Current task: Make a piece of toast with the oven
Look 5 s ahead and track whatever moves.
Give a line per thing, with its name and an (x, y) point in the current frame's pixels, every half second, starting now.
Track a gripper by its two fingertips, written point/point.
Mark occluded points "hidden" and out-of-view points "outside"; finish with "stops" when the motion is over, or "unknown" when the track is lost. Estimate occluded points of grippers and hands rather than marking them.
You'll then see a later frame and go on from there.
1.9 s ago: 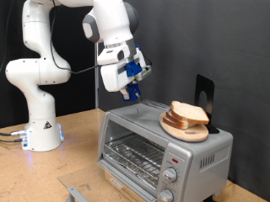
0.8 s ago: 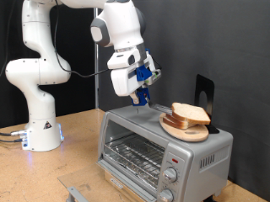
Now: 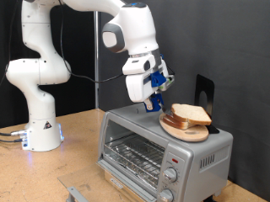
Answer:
slice of white bread: (191, 114) (191, 110) (189, 106) (181, 102) (174, 102) (154, 98) (134, 94) (121, 91) (107, 92) (92, 111) (85, 138)
spatula with blue grip block: (160, 105) (163, 103) (164, 101) (156, 97) (149, 96) (131, 93) (112, 91) (99, 89) (85, 90) (70, 108) (63, 133)
gripper: (151, 108)/(158, 102) (158, 108)/(164, 102) (158, 106)/(163, 100) (148, 102)/(153, 95) (145, 101)/(150, 95) (132, 94)/(136, 89) (108, 96)/(114, 89) (86, 93)/(93, 86) (80, 95)/(86, 88) (61, 113)/(69, 105) (53, 138)/(62, 130)

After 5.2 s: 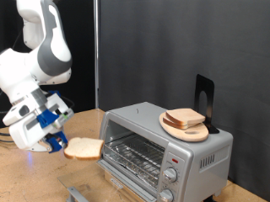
slice of white bread: (84, 149) (92, 153) (105, 156) (120, 156) (129, 151) (119, 152) (109, 153) (110, 149) (114, 153) (115, 155) (115, 151)
spatula with blue grip block: (61, 143) (69, 147) (80, 150) (94, 151) (104, 146) (92, 149) (83, 150) (84, 143) (88, 144) (89, 145) (86, 144)
gripper: (53, 148)/(62, 140) (57, 155)/(66, 147) (74, 155)/(81, 147) (88, 156)/(92, 148) (101, 150)/(102, 143) (88, 154)/(89, 147) (77, 155)/(79, 148) (79, 147)/(81, 141) (82, 147)/(84, 140) (86, 152)/(88, 145) (82, 149)/(82, 142)

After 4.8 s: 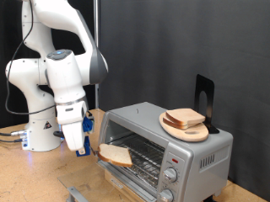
slice of white bread: (115, 155) (118, 148) (119, 155) (120, 161) (123, 159) (131, 158) (139, 154) (140, 154) (140, 154) (141, 154) (145, 153)
spatula with blue grip block: (87, 146) (88, 140) (88, 146) (88, 150) (87, 147) (98, 147) (109, 145) (102, 143) (94, 140) (98, 140) (104, 140)
gripper: (83, 152)/(84, 145) (83, 145)/(84, 139) (88, 152)/(89, 146) (82, 156)/(82, 149) (81, 152)/(81, 145) (94, 152)/(95, 146) (106, 149)/(106, 143) (99, 148)/(98, 142) (89, 145)/(89, 138) (93, 146)/(93, 140) (101, 144)/(101, 138)

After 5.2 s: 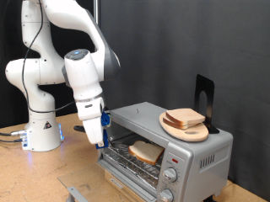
spatula with blue grip block: (106, 139) (93, 138) (83, 133) (79, 126) (83, 114) (88, 101) (113, 90) (133, 85) (139, 93) (139, 103) (138, 106)
gripper: (101, 144)/(102, 138) (88, 143)/(89, 136) (80, 141)/(82, 135) (66, 131)/(69, 124) (63, 116)/(65, 110) (85, 107)/(85, 101) (110, 96)/(109, 91) (130, 88)/(128, 84) (137, 96)/(134, 92) (136, 106)/(134, 102) (137, 112)/(133, 104)

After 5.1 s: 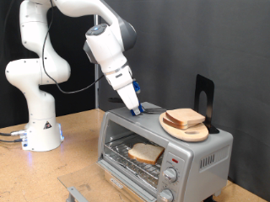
gripper: (137, 112)/(133, 104) (138, 111)/(134, 101) (139, 99)/(134, 90) (137, 90)/(132, 82) (125, 77)/(122, 69) (104, 85)/(104, 76) (76, 85)/(77, 77) (68, 87)/(68, 74) (53, 105)/(58, 99) (54, 106)/(60, 98) (57, 108)/(59, 100)

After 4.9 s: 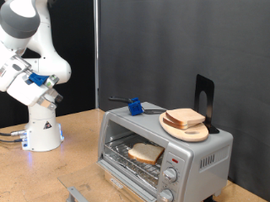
gripper: (55, 108)/(61, 101) (52, 110)/(45, 99) (57, 111)/(55, 96) (60, 111)/(59, 92) (59, 112)/(57, 88) (54, 109)/(52, 84) (46, 117)/(44, 90) (44, 126)/(43, 97) (31, 137)/(33, 108) (28, 142)/(30, 113) (19, 179)/(29, 153)

